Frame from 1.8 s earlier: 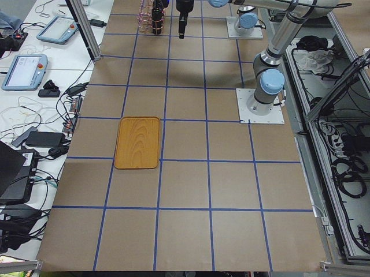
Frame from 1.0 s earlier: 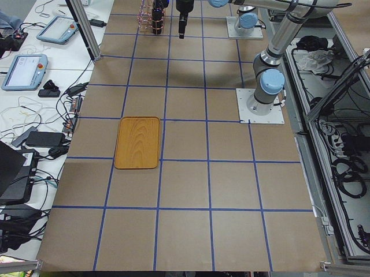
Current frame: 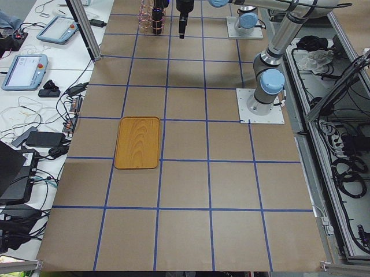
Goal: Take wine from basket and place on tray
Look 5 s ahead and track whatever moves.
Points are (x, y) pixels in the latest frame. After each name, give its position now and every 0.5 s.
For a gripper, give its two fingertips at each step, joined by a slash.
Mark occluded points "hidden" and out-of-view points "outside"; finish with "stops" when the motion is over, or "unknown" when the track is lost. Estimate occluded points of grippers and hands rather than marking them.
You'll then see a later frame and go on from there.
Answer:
dark wine bottle: (159, 5) (163, 5) (167, 5) (169, 13) (169, 30) (170, 44) (174, 48) stops
robot's right gripper: outside outside outside outside (173, 16)/(174, 13) (174, 33)/(175, 29) (178, 37)/(178, 34) (180, 38)/(180, 35) (174, 25)/(176, 16) outside outside

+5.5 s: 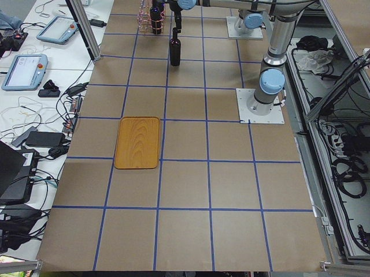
dark wine bottle: (175, 49) (175, 49) (175, 49) (175, 49) (175, 49) (175, 49) (175, 49) (175, 48) (174, 47) (171, 50) (161, 63)
robot's left gripper: (179, 33)/(178, 21) (176, 35)/(175, 24) (177, 37)/(176, 26) (177, 38)/(176, 29) (177, 39)/(176, 31) (177, 40)/(176, 33) (177, 39)/(176, 33) (177, 38)/(176, 34) (176, 36)/(176, 32) (174, 36)/(174, 33) (163, 43)/(163, 38)

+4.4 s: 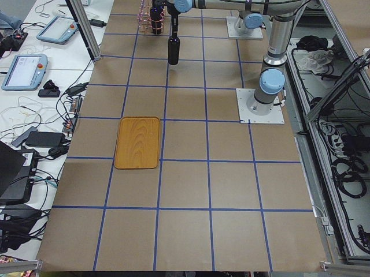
dark wine bottle: (173, 47) (164, 60) (154, 73) (148, 86) (145, 99) (142, 111) (142, 113) stops
robot's left gripper: (176, 36)/(176, 32) (166, 40)/(167, 36) (155, 58)/(156, 53) (148, 80)/(149, 75) (144, 95)/(145, 91) (141, 101)/(142, 96) (143, 108)/(144, 97) (143, 105)/(145, 90) (147, 76)/(149, 63) (160, 48)/(161, 37) (168, 45)/(169, 34)

